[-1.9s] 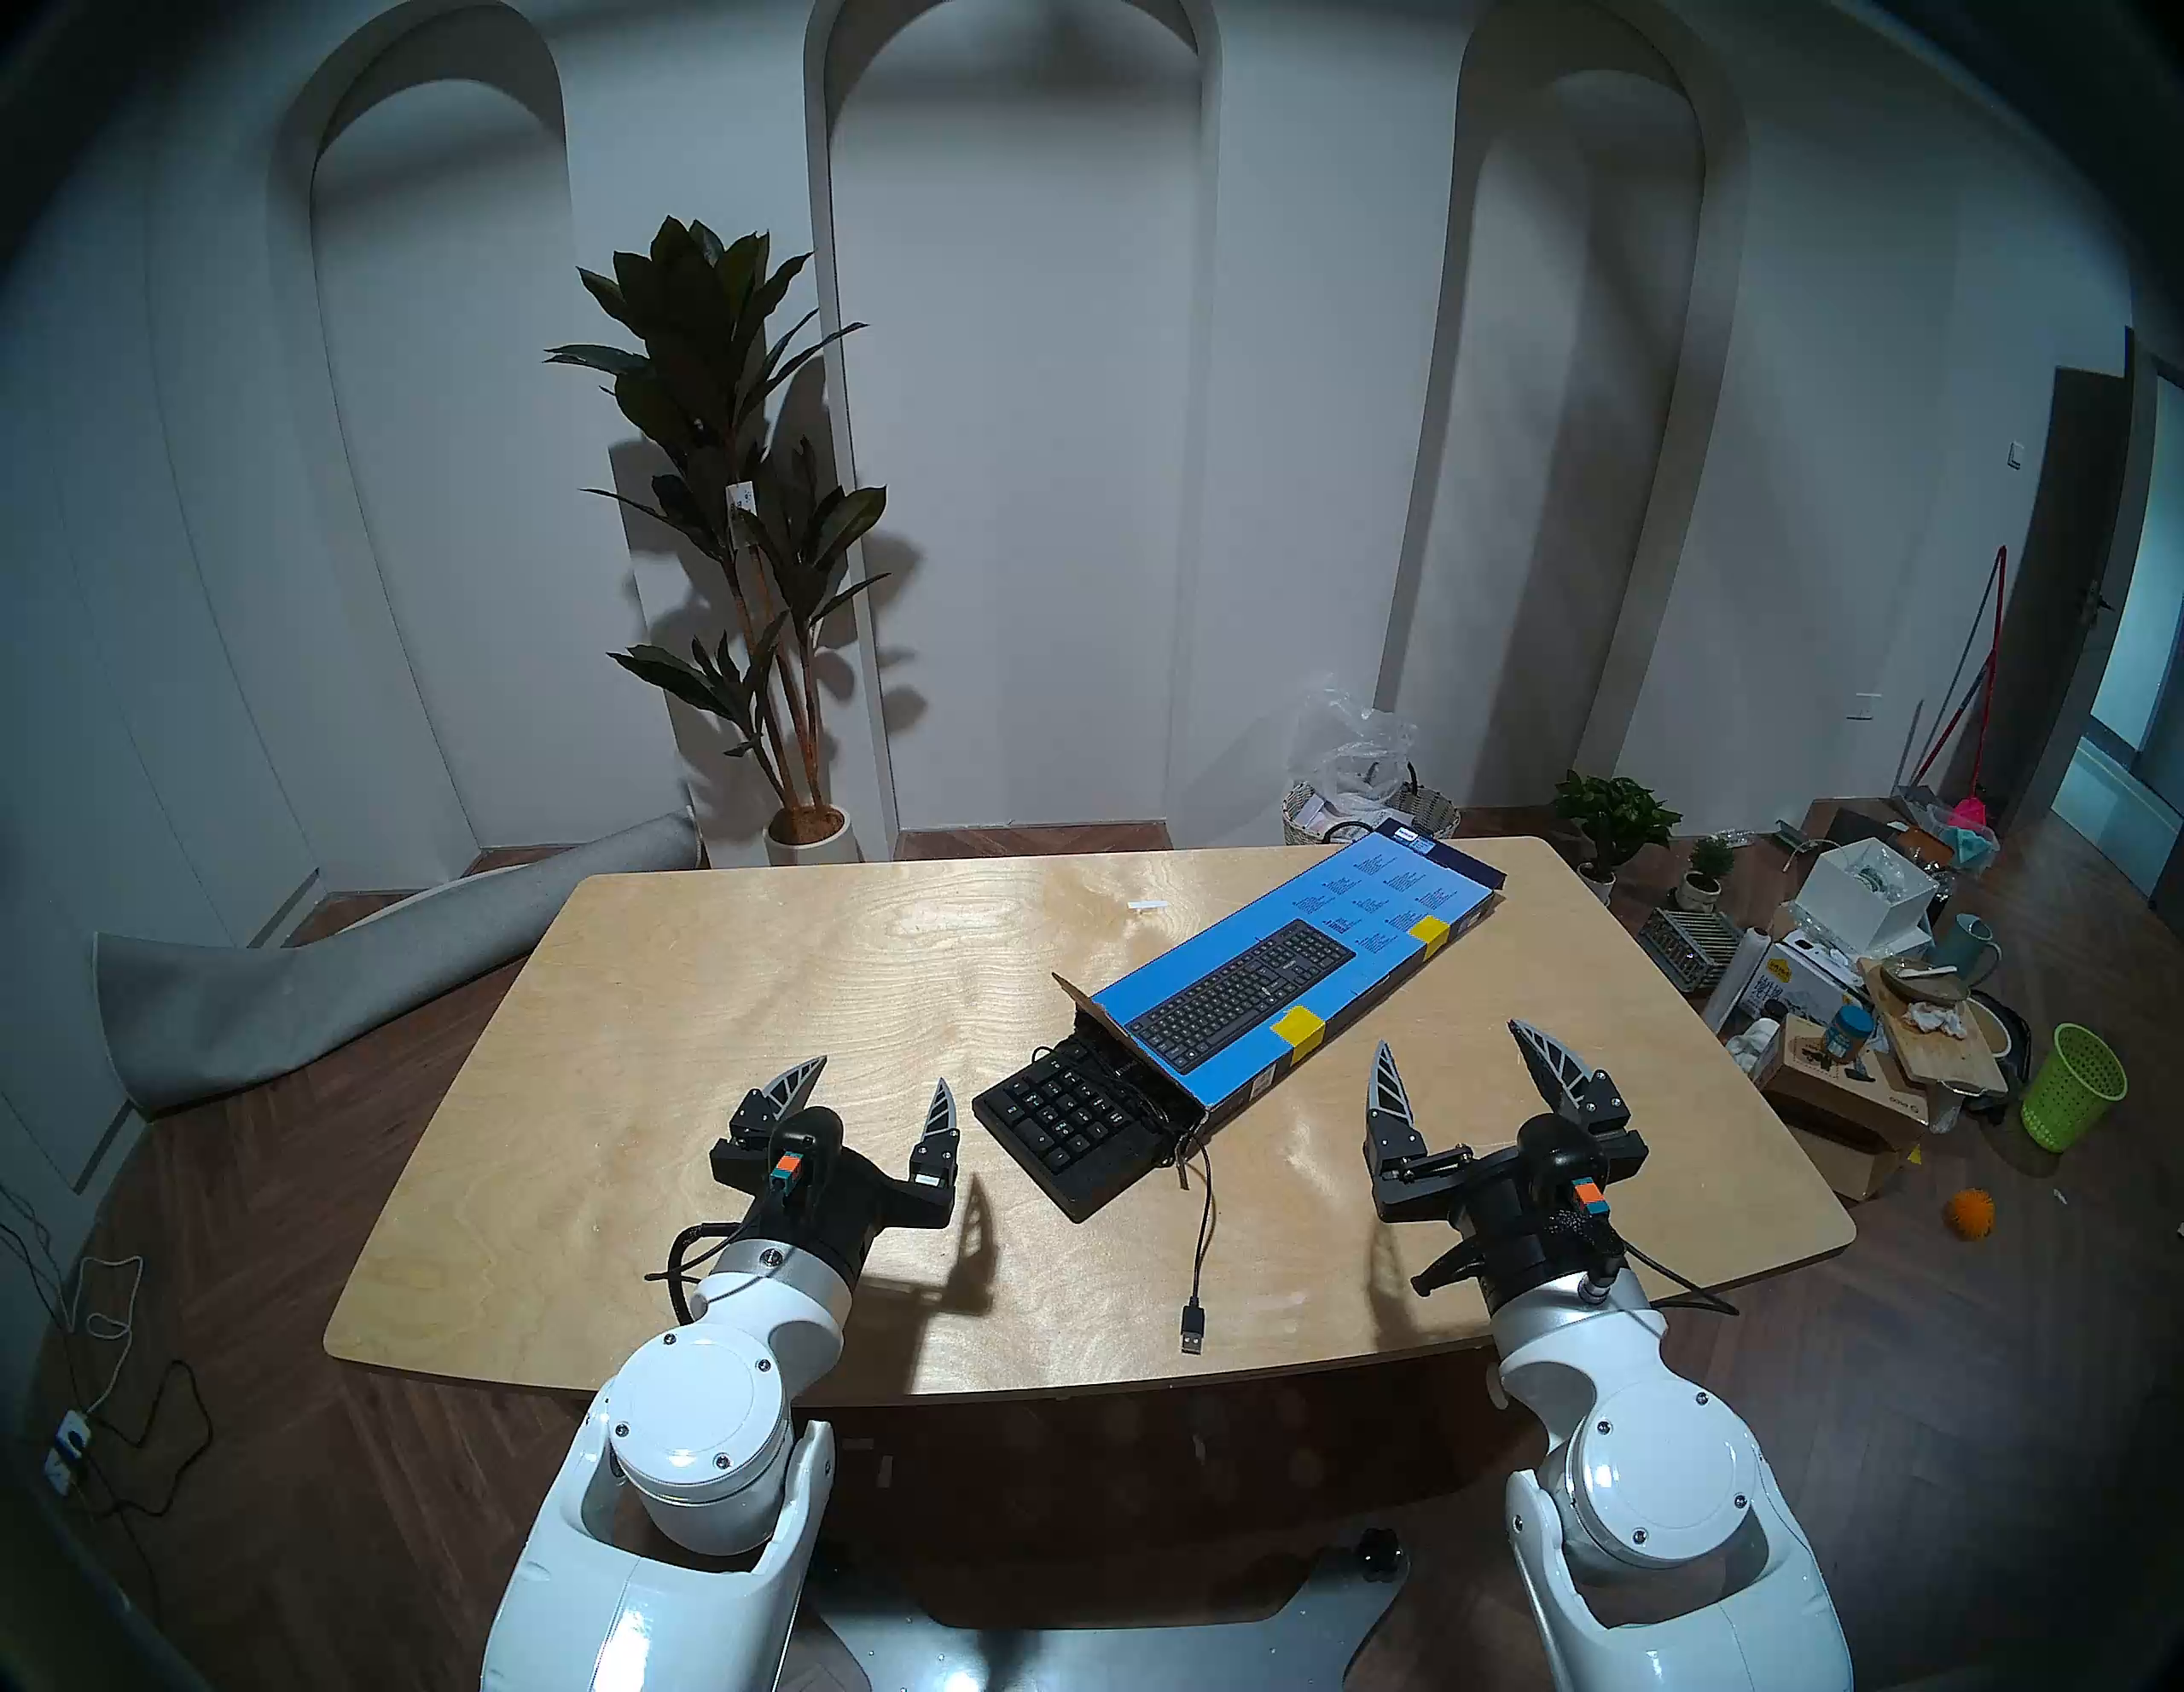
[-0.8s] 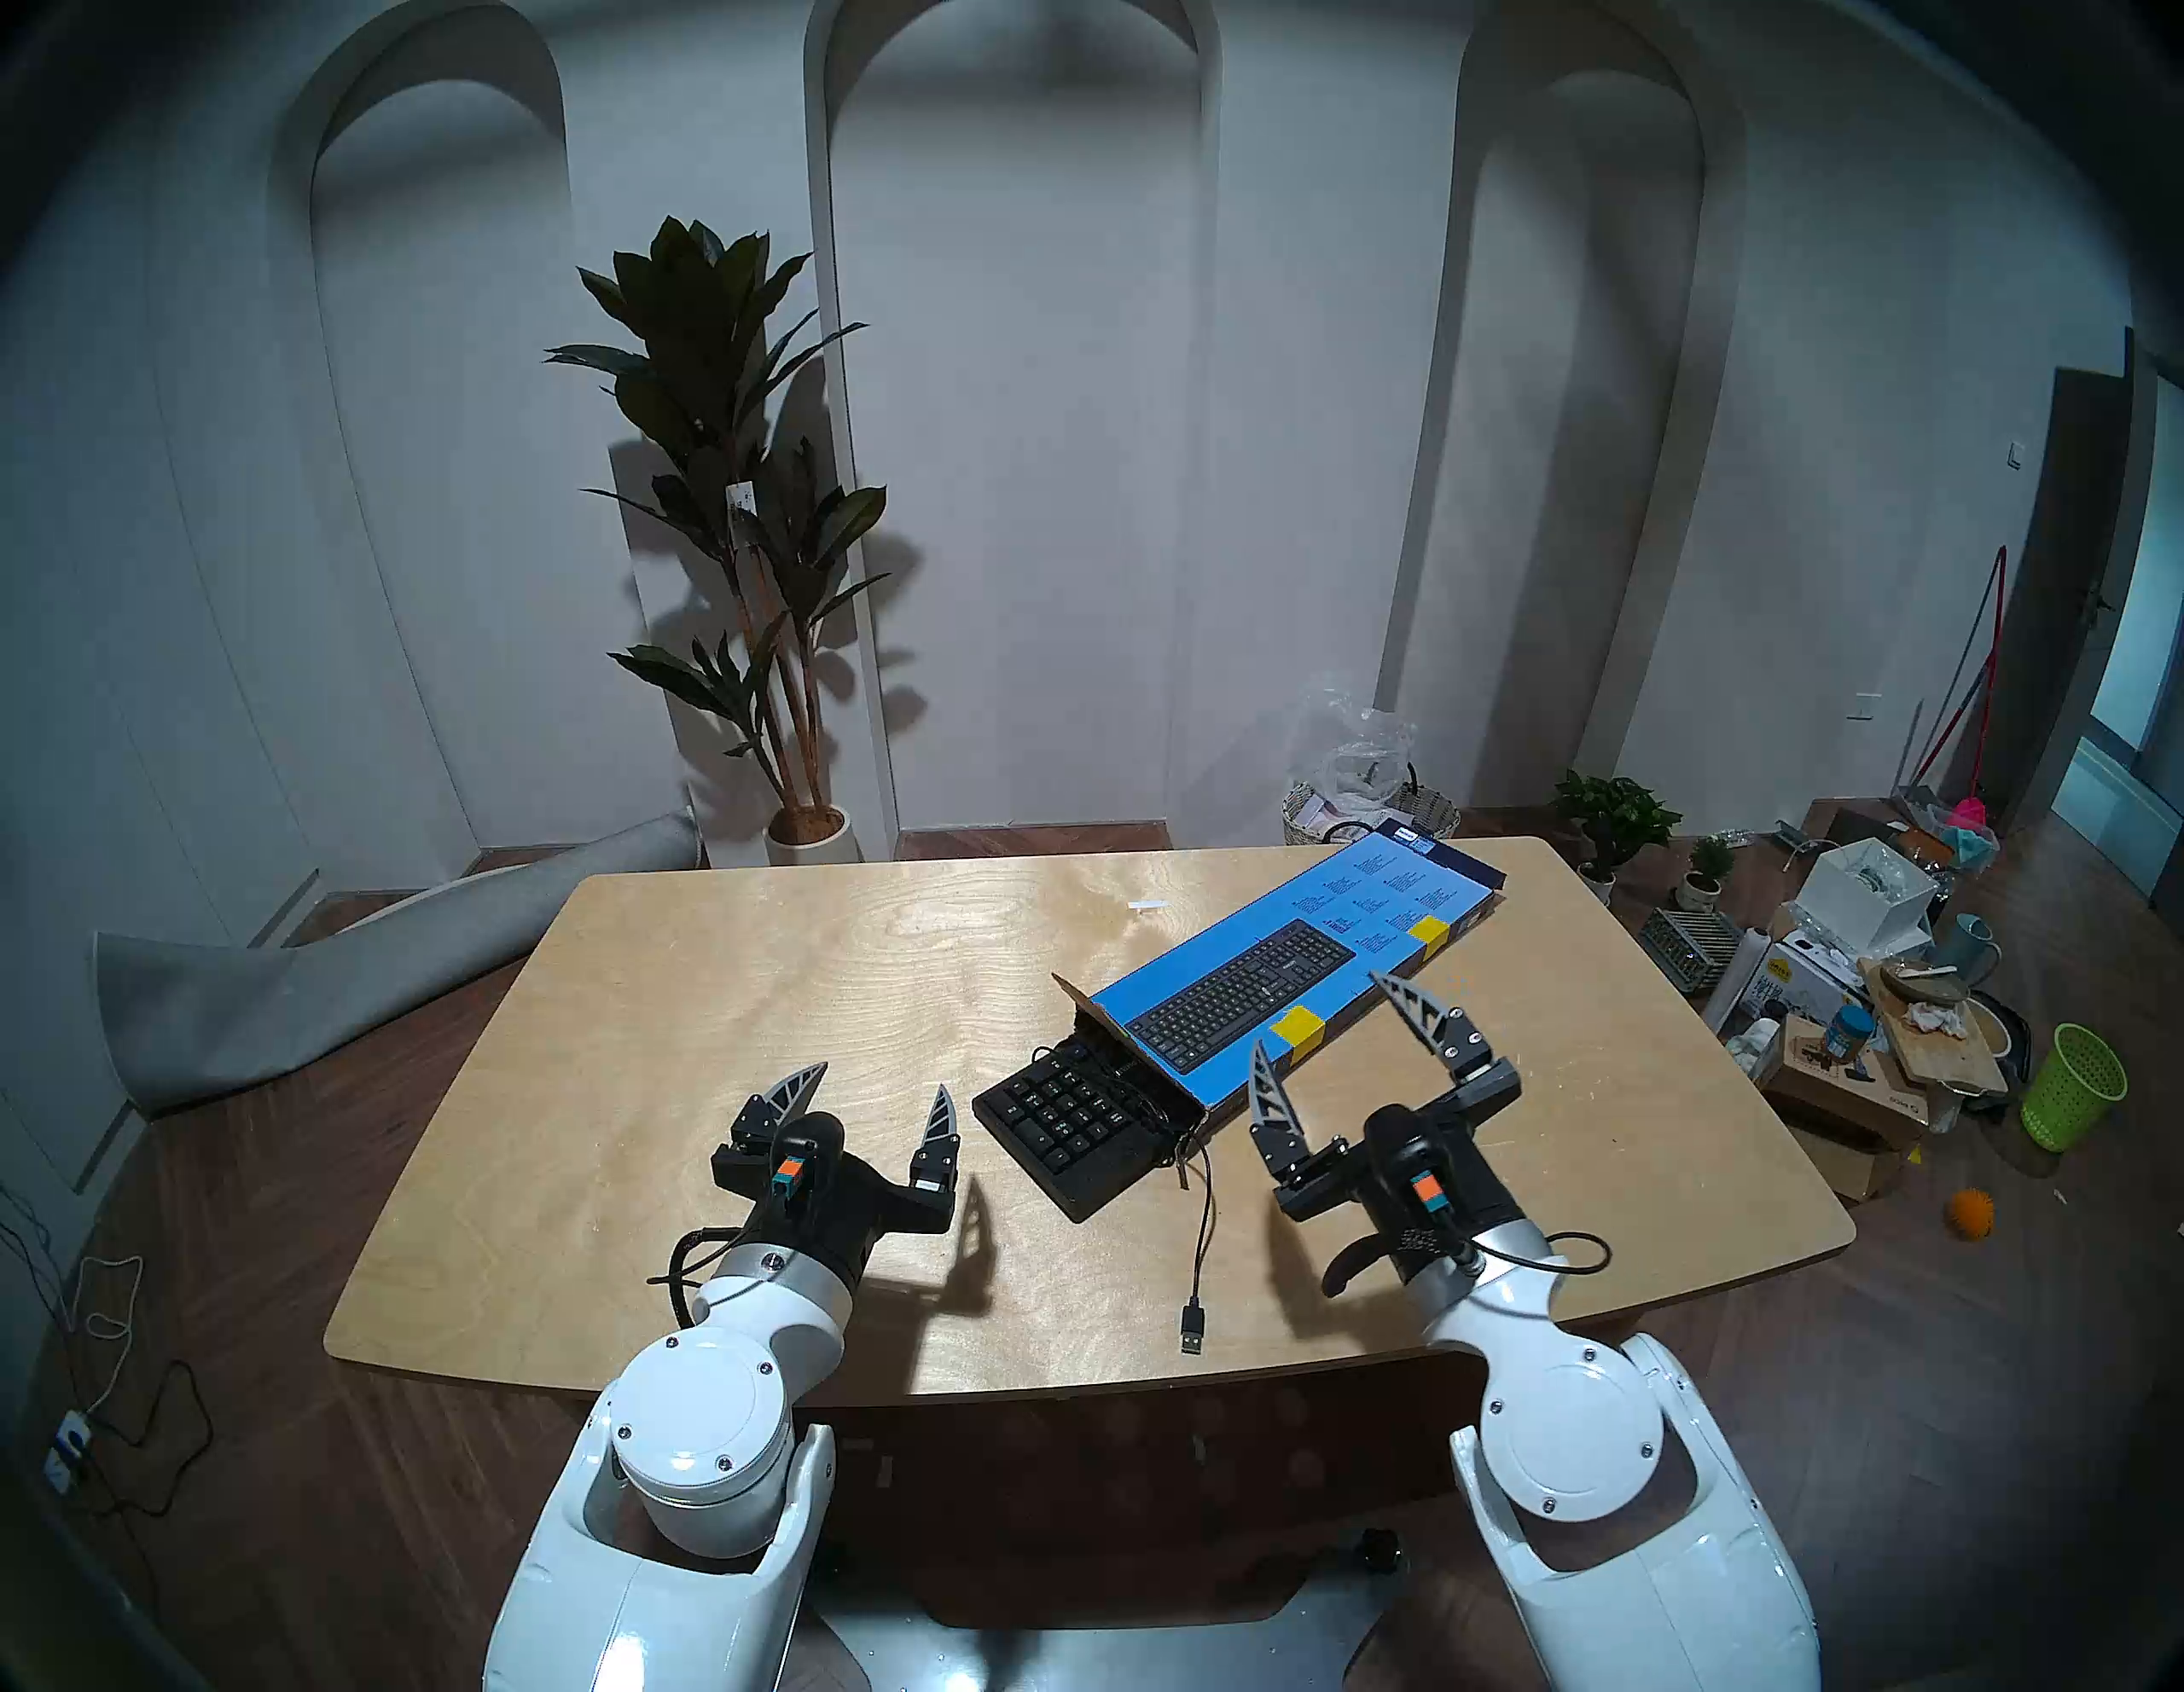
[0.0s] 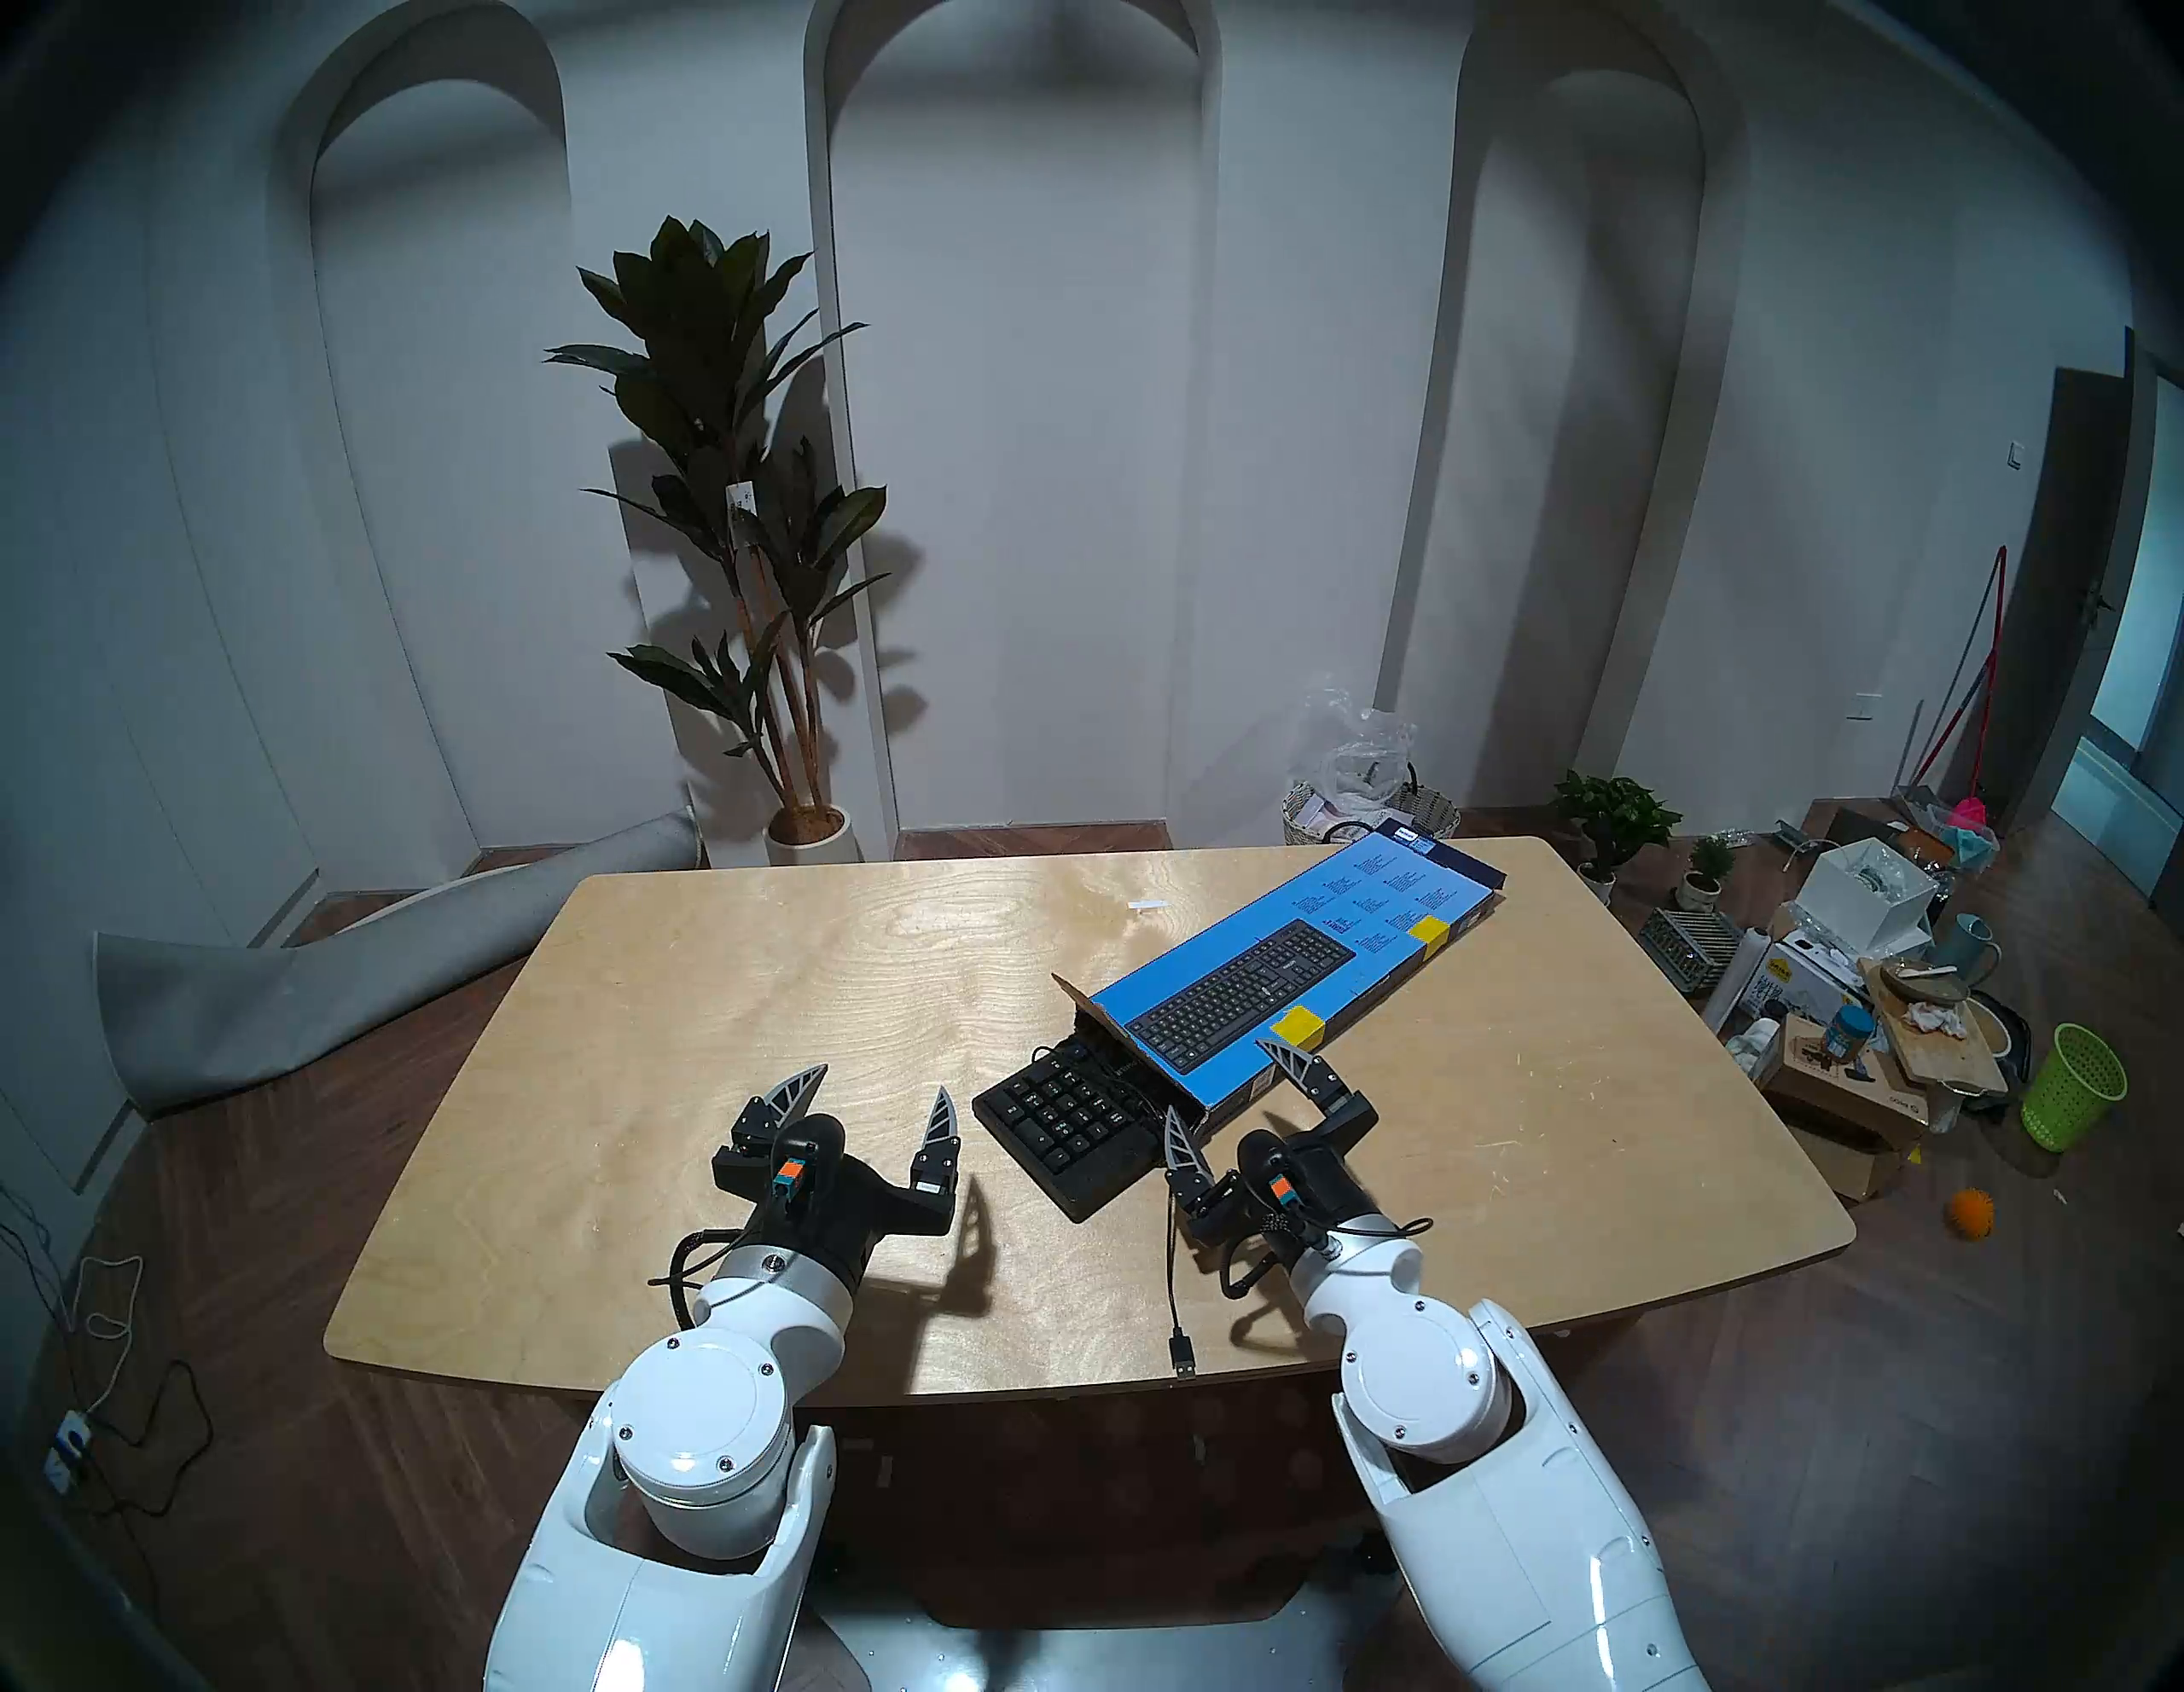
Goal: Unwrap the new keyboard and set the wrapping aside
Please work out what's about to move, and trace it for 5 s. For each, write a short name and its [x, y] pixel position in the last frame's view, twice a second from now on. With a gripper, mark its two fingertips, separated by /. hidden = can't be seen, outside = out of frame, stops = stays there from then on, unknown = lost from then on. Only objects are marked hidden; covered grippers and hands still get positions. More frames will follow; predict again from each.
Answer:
black wired keyboard: [1215, 1027] [1205, 1010] [1205, 1002] [1205, 999] [1203, 993] [1199, 987] [1211, 921] [1253, 833] [1261, 809] [1243, 785] [1225, 749]
blue cardboard keyboard box: [1290, 972] [1290, 962] [1290, 955] [1290, 952] [1292, 946] [1289, 939] [1314, 894] [1346, 833] [1348, 819] [1321, 805] [1289, 776]
robot's right gripper: [1251, 1045]/[1171, 1107] [1208, 1013]/[1132, 1074] [1182, 966]/[1103, 1026] [1196, 970]/[1118, 1028] [1196, 968]/[1121, 1024] [1115, 990]/[1113, 992] [1150, 898]/[1147, 900] [1234, 720]/[1230, 721] [1229, 714]/[1225, 715] [1206, 683]/[1203, 685] [1195, 604]/[1191, 605]

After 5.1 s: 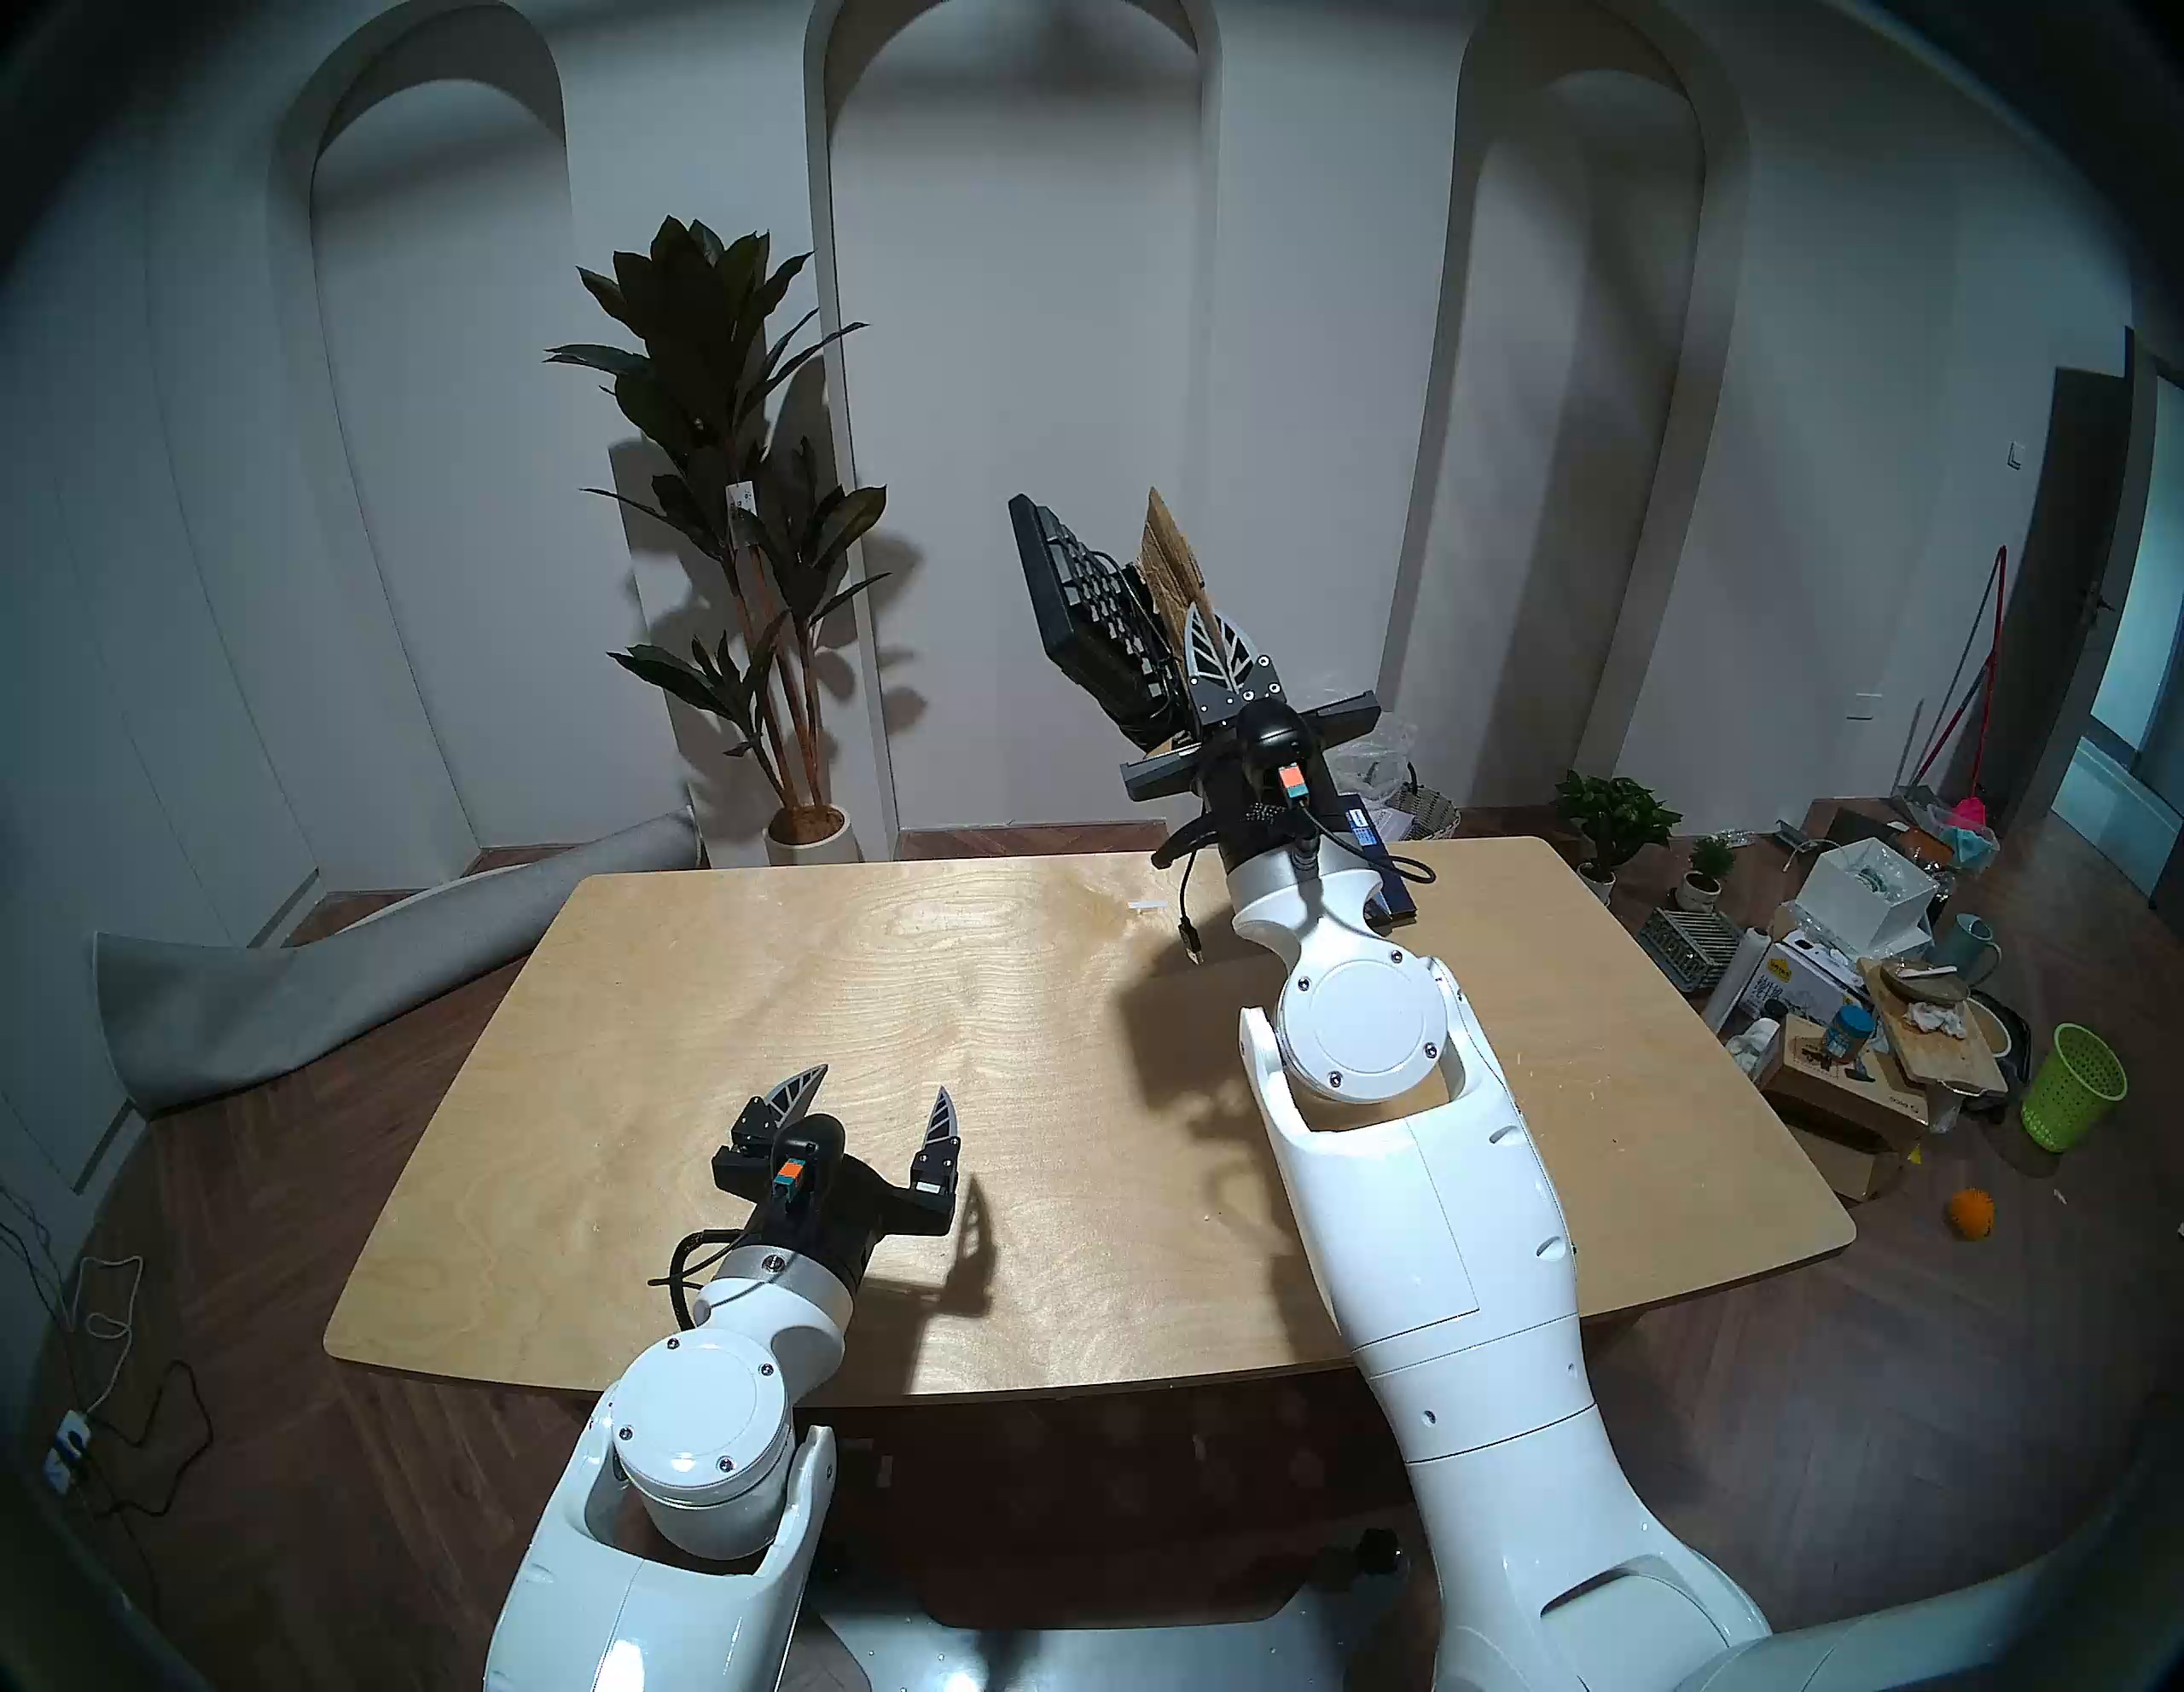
black wired keyboard: [1222, 744] [1202, 764] [1102, 825] [1048, 817] [1027, 804] [1010, 795] [1015, 790] [1019, 786] [1051, 798] [1119, 832] [1184, 849]
blue cardboard keyboard box: [1283, 771] [1277, 794] [1213, 842] [1168, 836] [1144, 825] [1123, 815] [1126, 811] [1129, 806] [1157, 815] [1228, 843] [1293, 863]
robot's left gripper: [832, 1070]/[940, 1092] [832, 1070]/[940, 1092] [899, 1029]/[1005, 1058] [999, 1018]/[1099, 1039] [1041, 1050]/[1131, 1062] [967, 952]/[1064, 971] [950, 916]/[1048, 932] [974, 902]/[1072, 916] [993, 908]/[996, 908] [964, 900]/[967, 901] [943, 874]/[947, 875]
robot's right gripper: [1201, 601]/[1196, 602] [1180, 618]/[1176, 619] [1030, 745]/[1026, 747] [976, 713]/[973, 715] [957, 696]/[954, 698] [947, 680]/[944, 682] [977, 664]/[974, 666] [992, 671]/[988, 673] [1035, 691]/[1032, 693] [1090, 733]/[1087, 735] [1131, 757]/[1128, 759]

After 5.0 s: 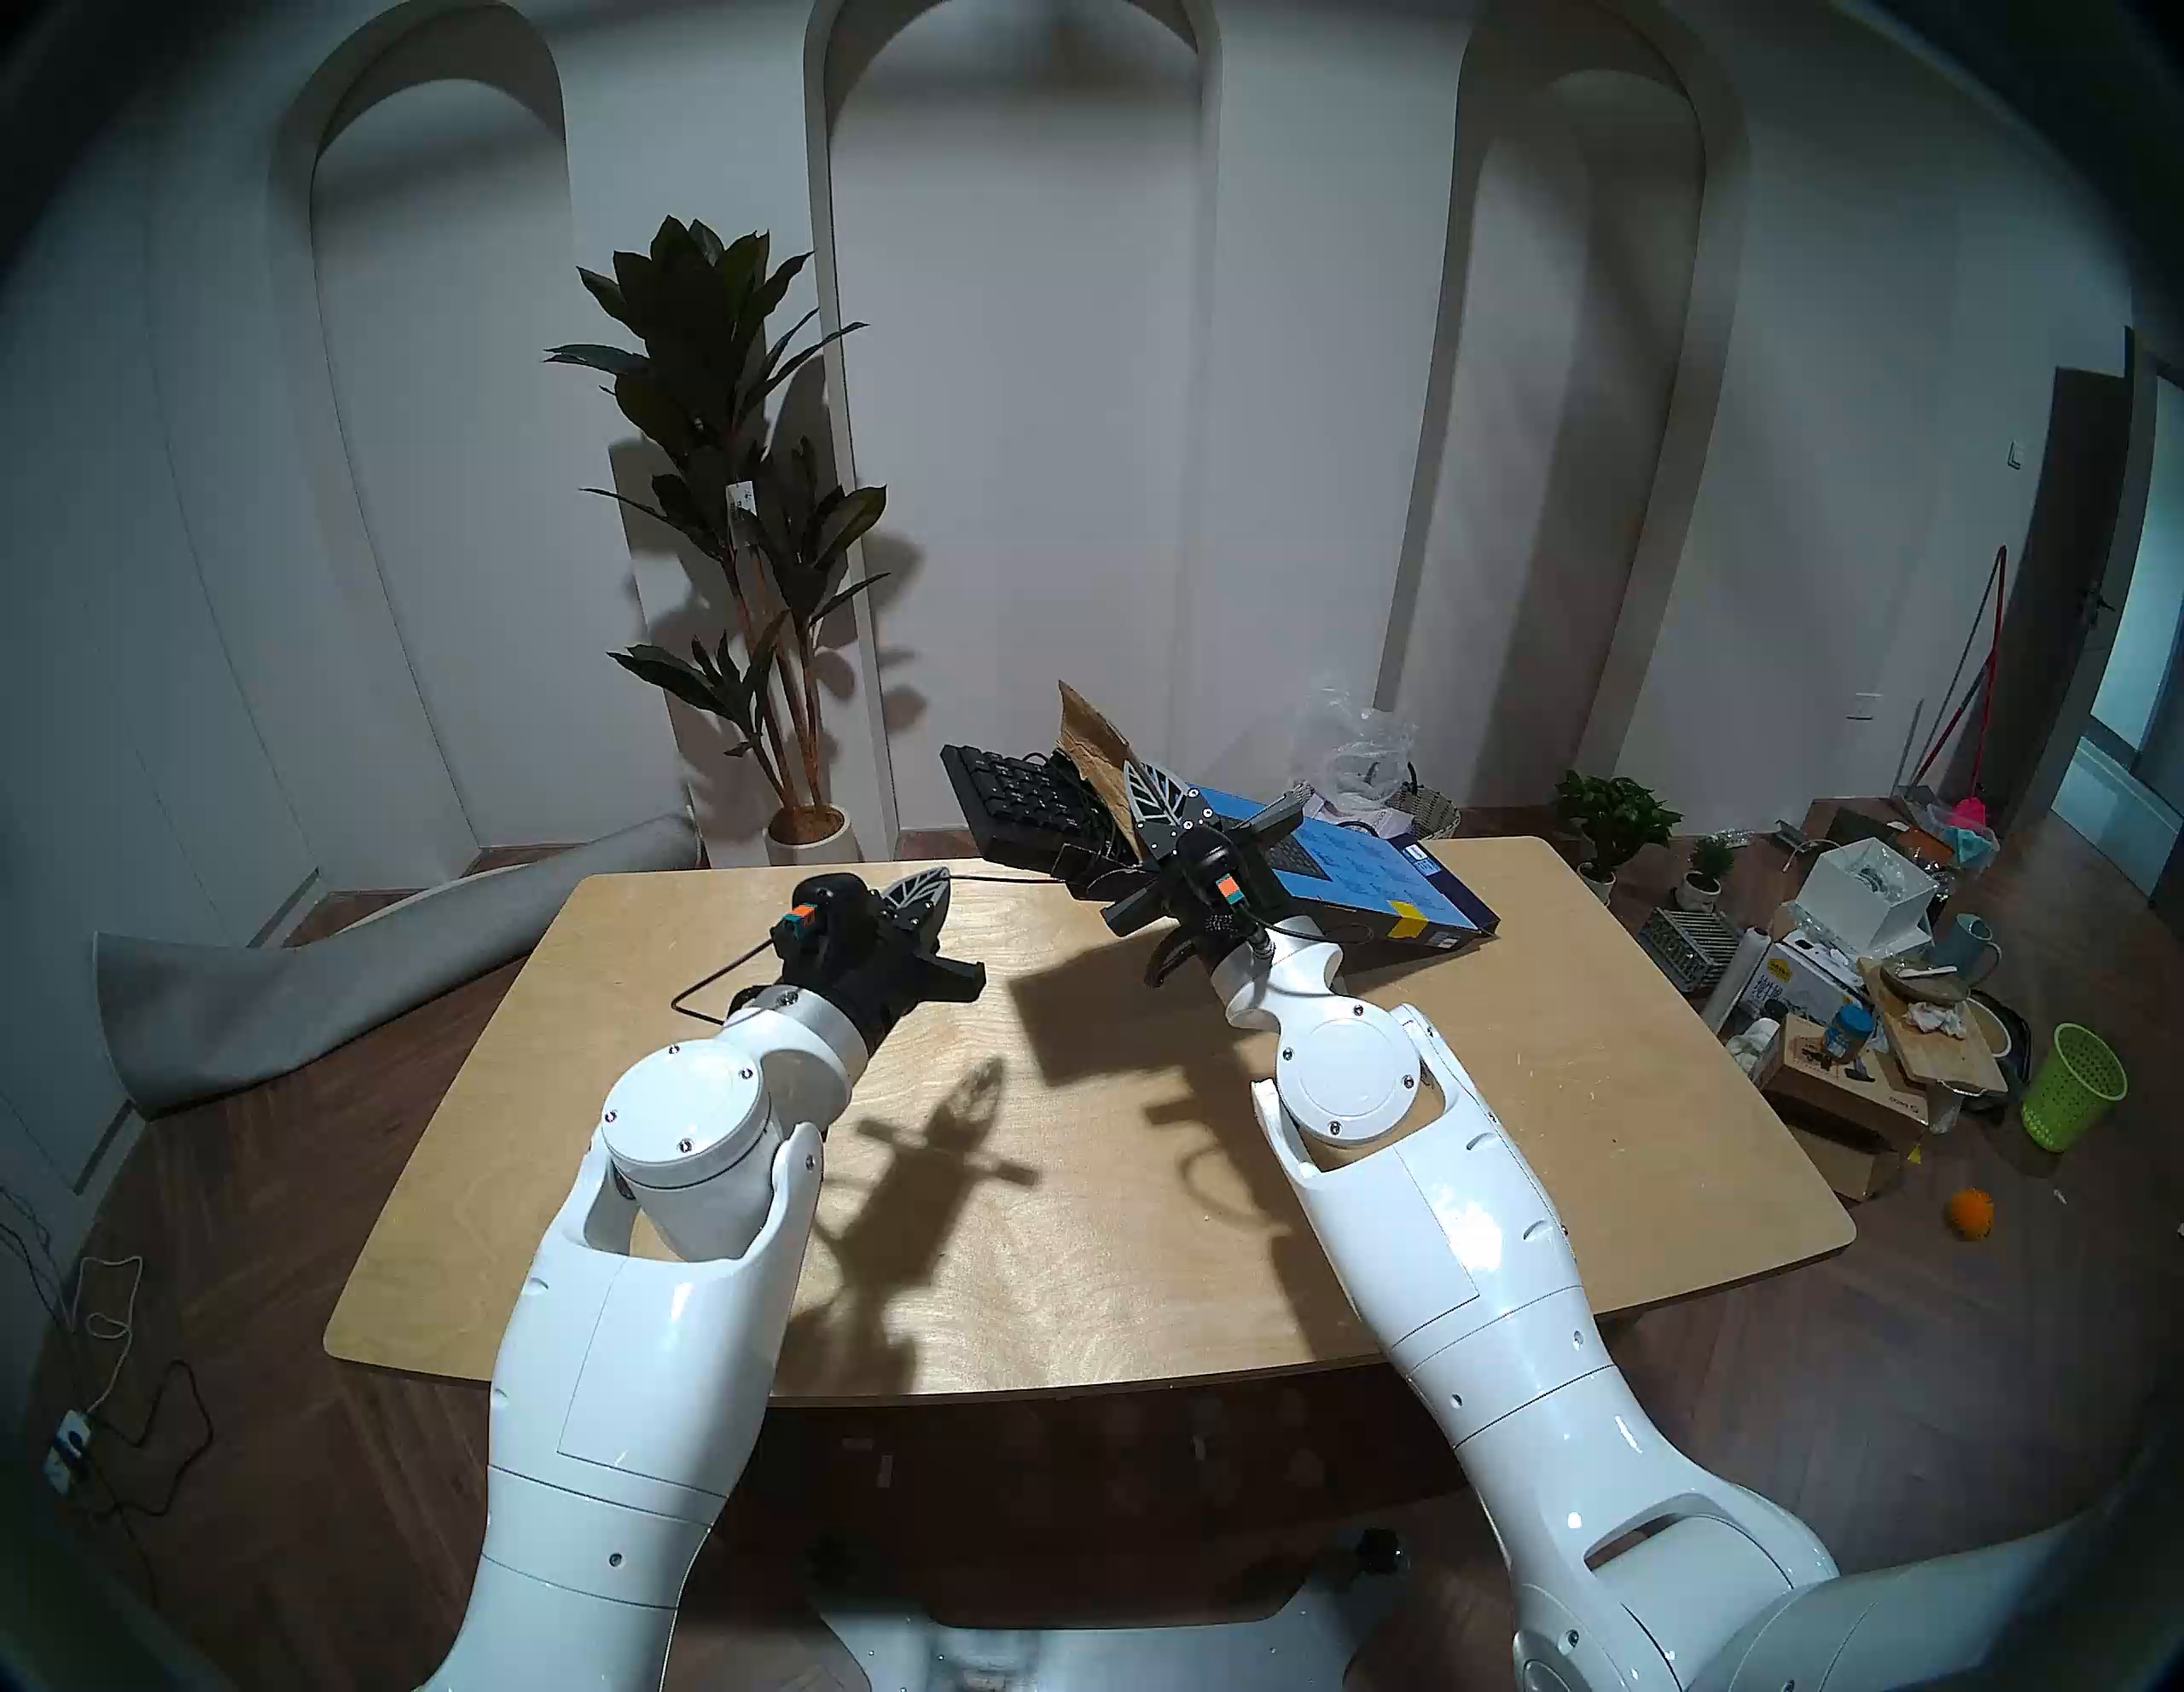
black wired keyboard: [1184, 849] [1148, 828] [1065, 800] [996, 798] [938, 818] [921, 842] [904, 866] [901, 931] [884, 952] [923, 961] [942, 1004]
blue cardboard keyboard box: [1293, 863] [1312, 881] [1334, 892] [1378, 909] [1415, 921] [1419, 921] [1423, 921] [1406, 959] [1365, 965] [1401, 948] [1408, 944]
robot's left gripper: [943, 874]/[947, 875] [845, 747]/[848, 748] [746, 616]/[749, 616] [705, 596]/[709, 596] [657, 522]/[660, 523] [676, 537]/[679, 537] [680, 649]/[683, 649] [699, 712]/[702, 712] [691, 718]/[694, 718] [691, 764]/[694, 764] [724, 852]/[727, 851]
robot's right gripper: [1131, 757]/[1128, 759] [1120, 755]/[1117, 757] [1146, 768]/[1143, 769] [1199, 800]/[1196, 801] [1226, 825]/[1223, 827] [1227, 818]/[1224, 819] [1229, 828]/[1226, 830] [1184, 911]/[1181, 913] [1138, 958]/[1136, 960] [1216, 935]/[1214, 937] [1222, 939]/[1220, 941]

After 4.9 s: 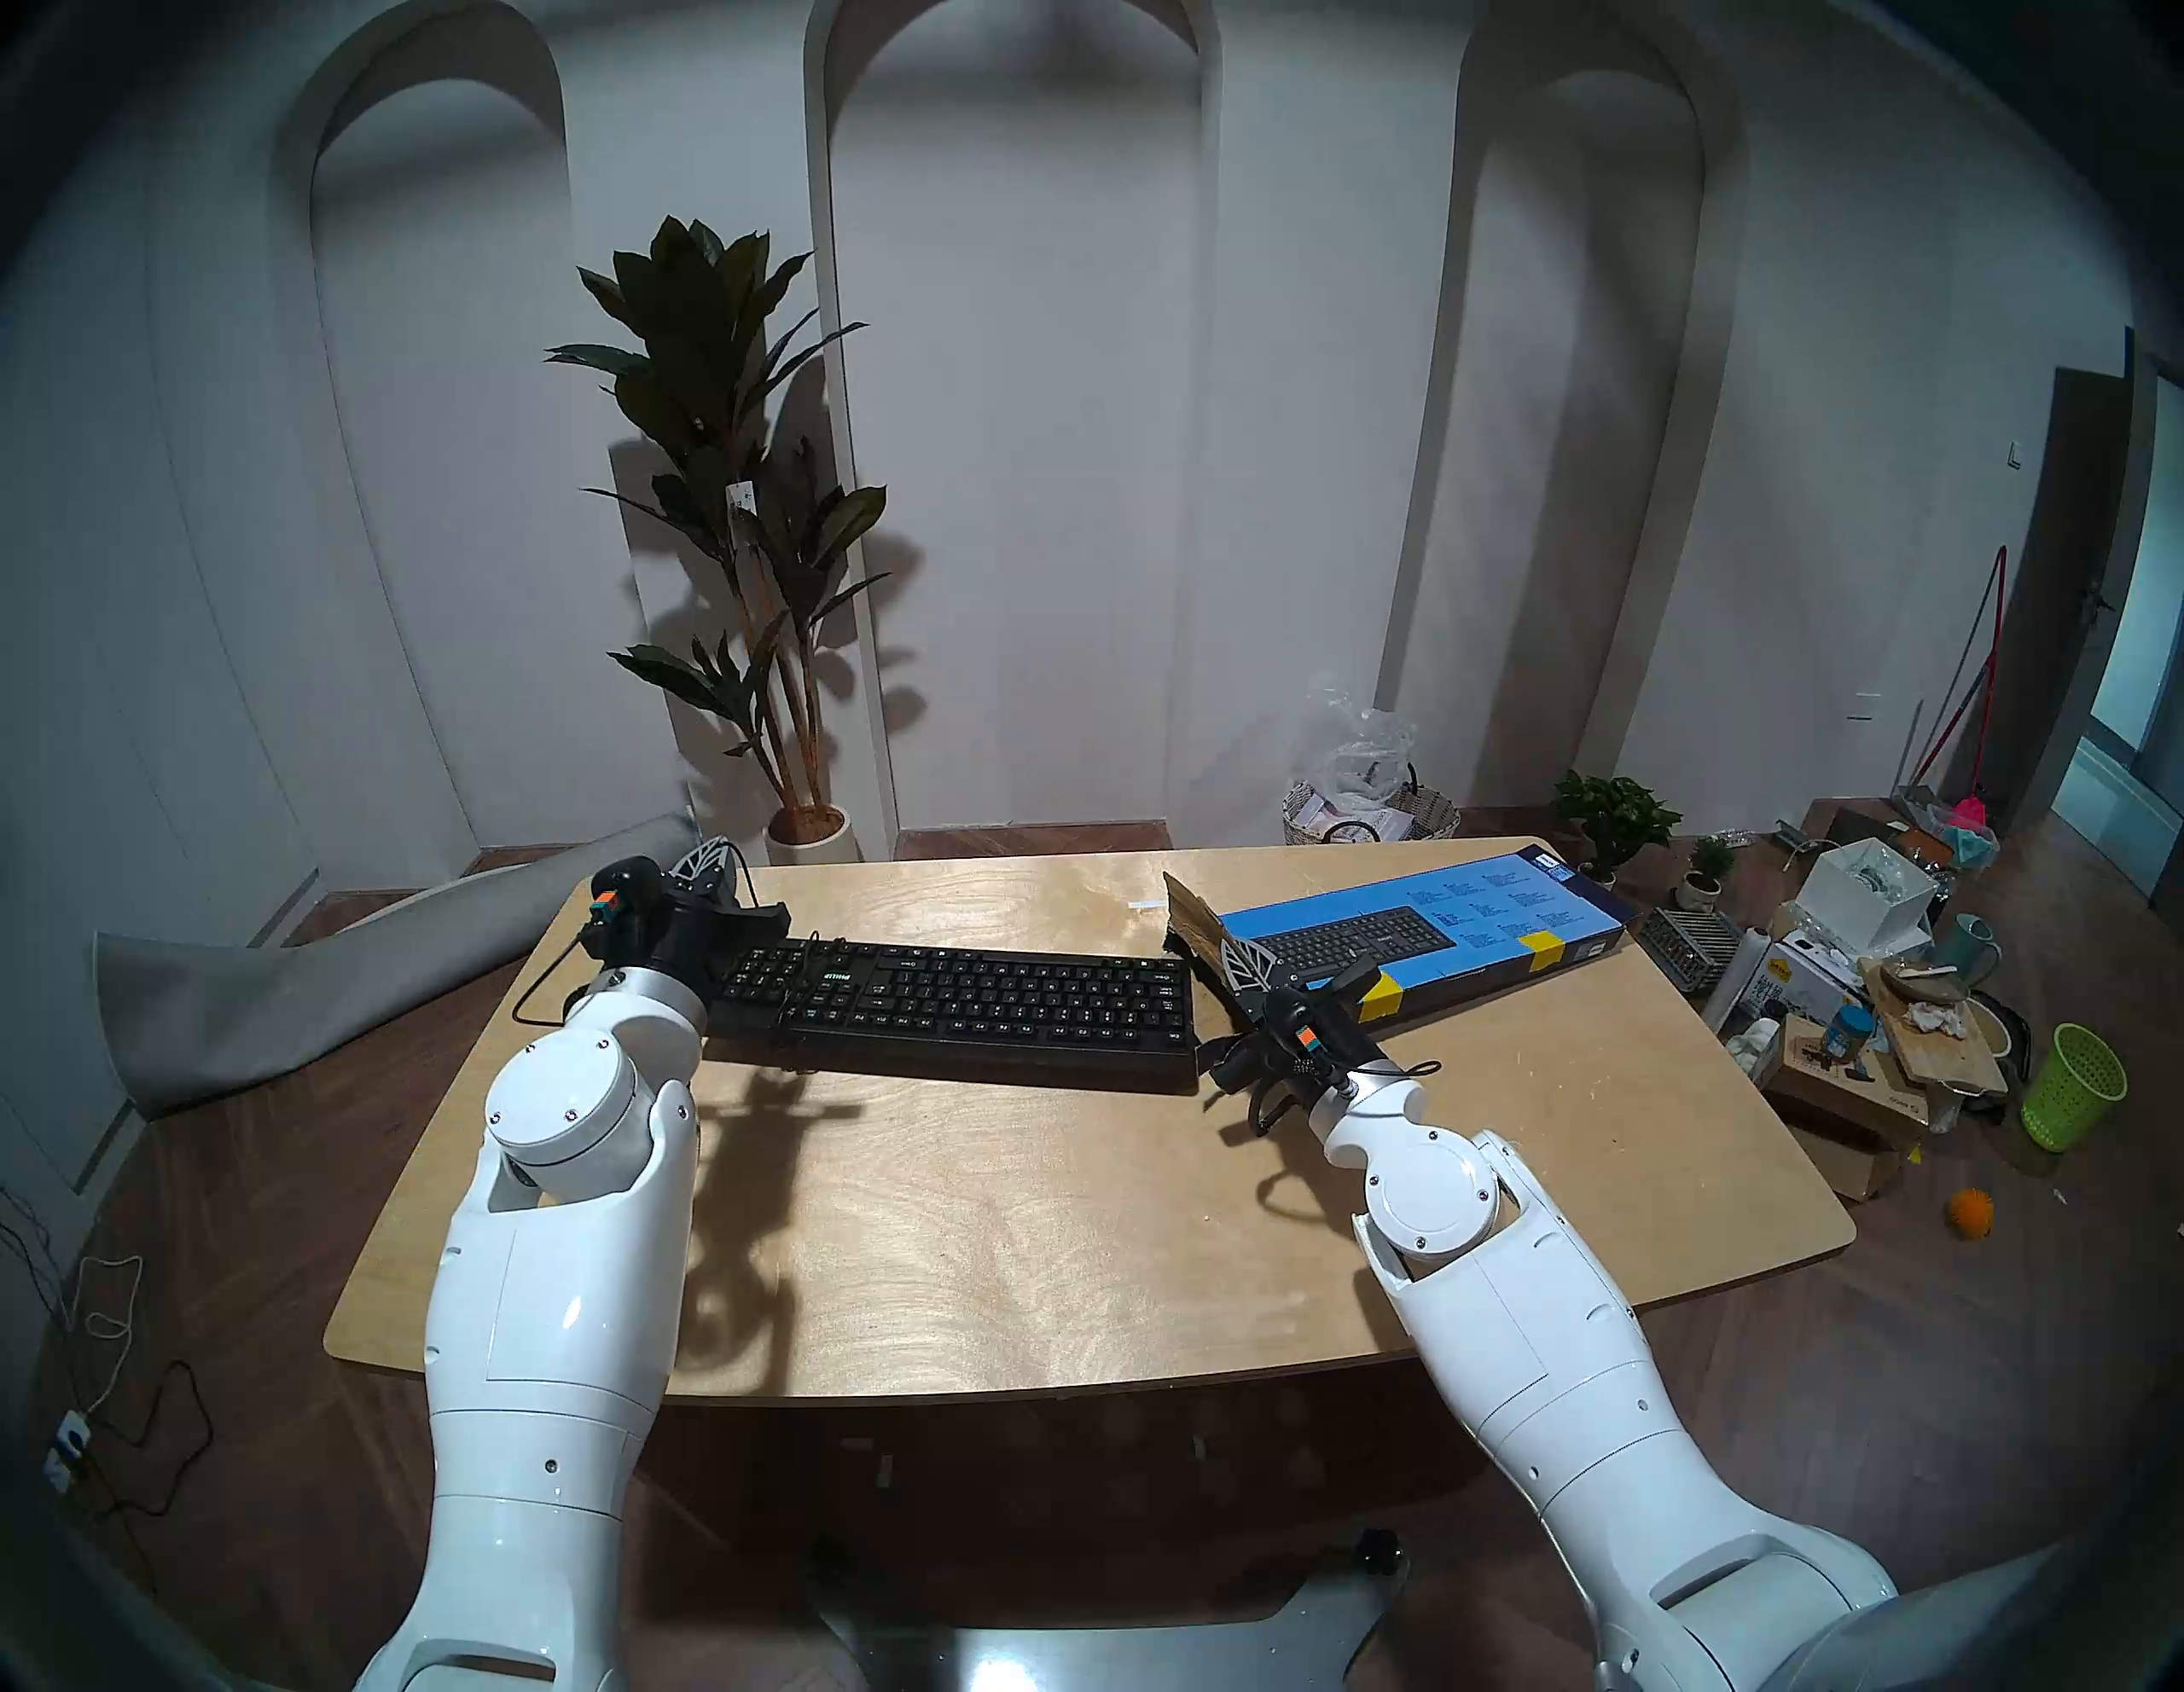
black wired keyboard: [945, 999] [928, 1020] [928, 1021] [928, 1023] [921, 1026] [901, 1036] [880, 1047] stops
blue cardboard keyboard box: [1409, 945] [1403, 938] [1407, 932] [1413, 920] [1415, 918] [1411, 937] [1406, 955] [1423, 980] [1465, 1026] [1473, 1050] [1448, 1049]
robot's left gripper: [721, 841]/[724, 841] [709, 858]/[711, 858] [715, 884]/[718, 884] [721, 931]/[723, 931] [609, 944]/[612, 944] [588, 933]/[591, 933] [600, 935]/[603, 935] [614, 934]/[617, 934] [612, 937]/[615, 937] [644, 936]/[647, 936] [654, 930]/[657, 930]
robot's right gripper: [1225, 939]/[1223, 941] [1213, 927]/[1211, 929] [1213, 912]/[1210, 913] [1230, 880]/[1228, 881] [1224, 870]/[1222, 872] [1212, 889]/[1210, 891] [1227, 982]/[1225, 984] [1249, 1010]/[1246, 1012] [1282, 1083]/[1280, 1085] [1304, 1146]/[1302, 1149] [1287, 1165]/[1286, 1168]

